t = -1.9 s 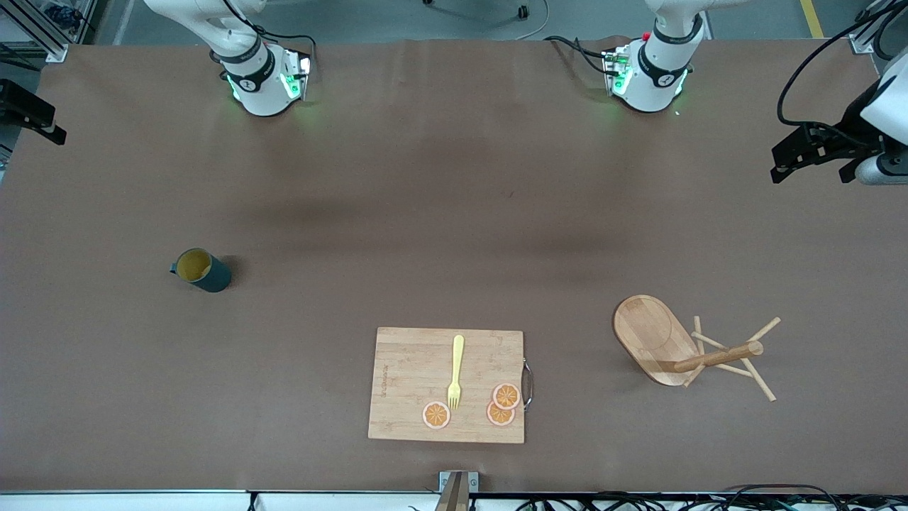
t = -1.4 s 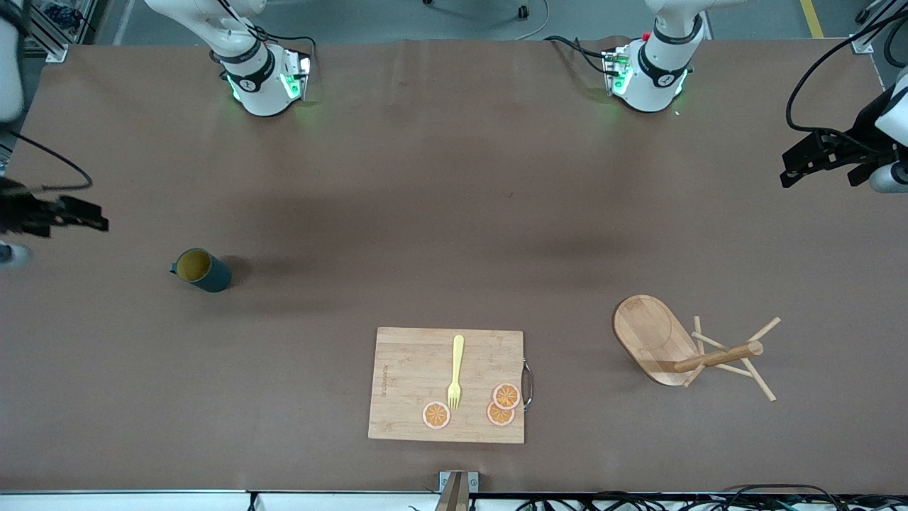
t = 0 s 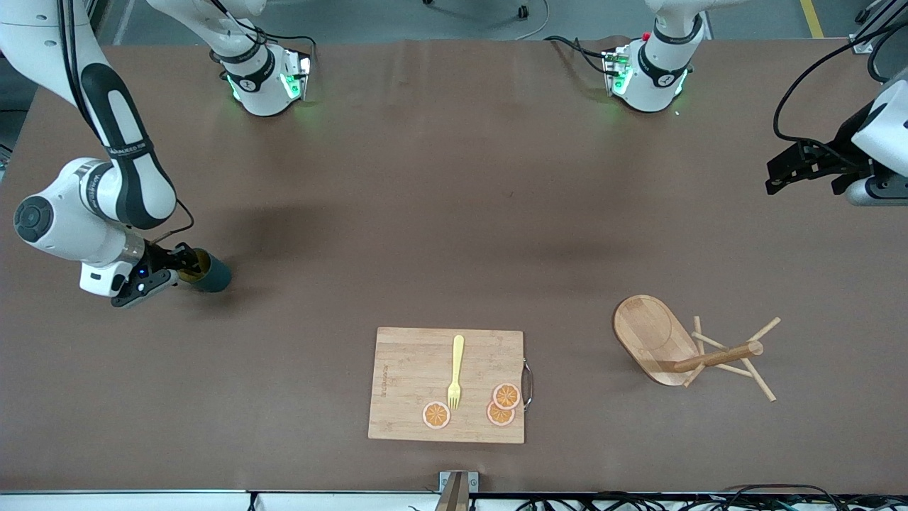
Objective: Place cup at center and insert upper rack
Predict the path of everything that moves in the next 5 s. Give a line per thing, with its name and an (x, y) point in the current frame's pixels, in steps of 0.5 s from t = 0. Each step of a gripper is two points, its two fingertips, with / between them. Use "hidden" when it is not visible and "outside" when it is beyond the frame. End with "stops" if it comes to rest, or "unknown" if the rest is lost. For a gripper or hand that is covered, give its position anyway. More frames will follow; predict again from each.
dark teal mug: (203, 270) (274, 250) (345, 231) (418, 217) (465, 226) stops
robot's left gripper: (770, 190)/(831, 190) (770, 195)/(830, 194) (770, 201)/(829, 201) (765, 210)/(823, 210) (763, 218)/(819, 216) (754, 223)/(808, 217) (660, 213)/(709, 196) (556, 198)/(599, 173) (480, 204)/(512, 175) (442, 199)/(467, 173) (439, 206)/(461, 184)
robot's right gripper: (172, 282)/(195, 269) (192, 271)/(193, 270) (283, 243)/(284, 243) (401, 210)/(403, 210) (448, 218)/(449, 218) (442, 221)/(463, 227) (384, 218)/(427, 225) (212, 244)/(260, 240) (89, 244)/(139, 242) (68, 241)/(123, 238) (63, 238)/(119, 235)

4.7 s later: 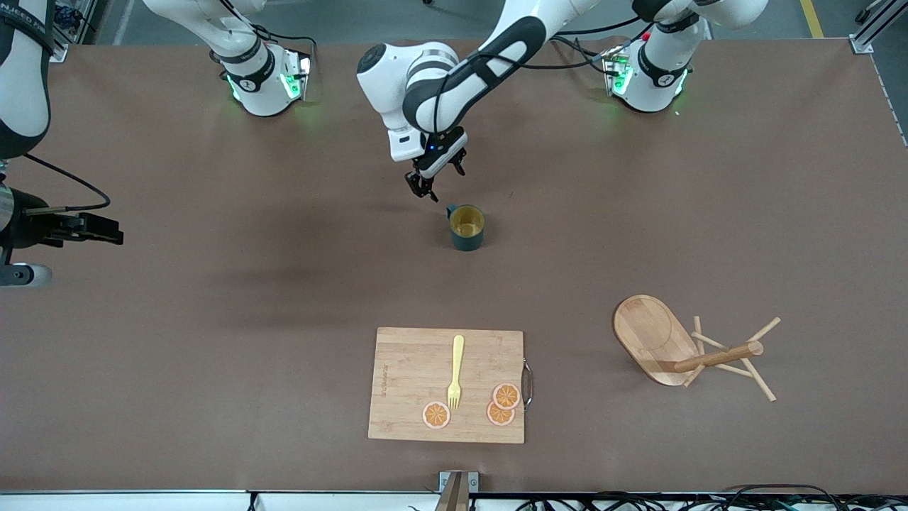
dark teal mug: (465, 227) (465, 227) (464, 228) (463, 231) (499, 253) (564, 283) (618, 309) (648, 324) (666, 332) (676, 330) (688, 334)
robot's left gripper: (436, 199)/(461, 174) (443, 210)/(463, 190) (449, 217)/(464, 203) (450, 216)/(456, 211) (471, 236)/(477, 230) (549, 274)/(554, 265) (607, 292)/(610, 282) (656, 311)/(654, 300) (665, 321)/(663, 310) (687, 318)/(686, 306) (707, 323)/(705, 312)
robot's right gripper: (63, 241)/(119, 238) (59, 234)/(116, 231) (43, 208)/(102, 207) (51, 182)/(110, 180) (54, 170)/(113, 168) (36, 144)/(98, 143) (26, 132)/(89, 131) stops

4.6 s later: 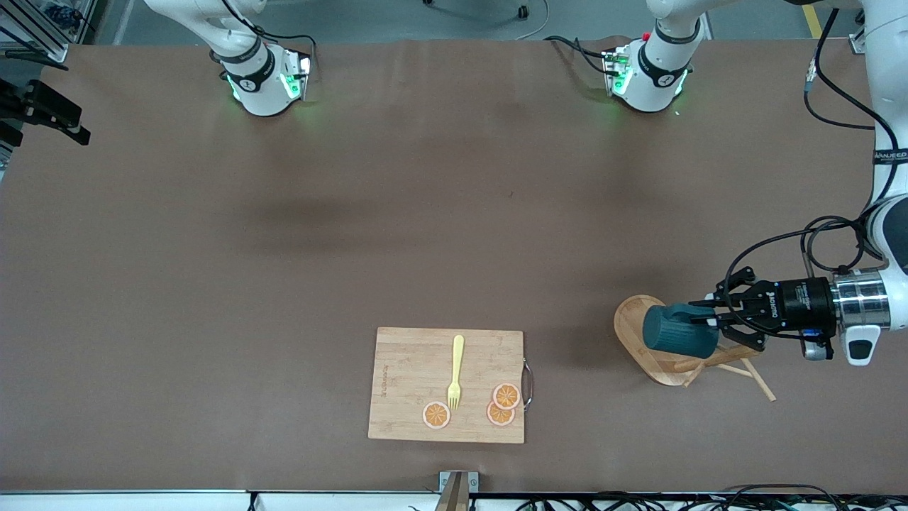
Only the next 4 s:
robot's left gripper: (691, 318)/(690, 308) (706, 323)/(704, 313) (710, 326)/(708, 316) (723, 340)/(715, 303) (743, 303)/(742, 259) (706, 247)/(742, 220) (745, 199)/(797, 189) (745, 169)/(804, 166) (756, 172)/(816, 168)

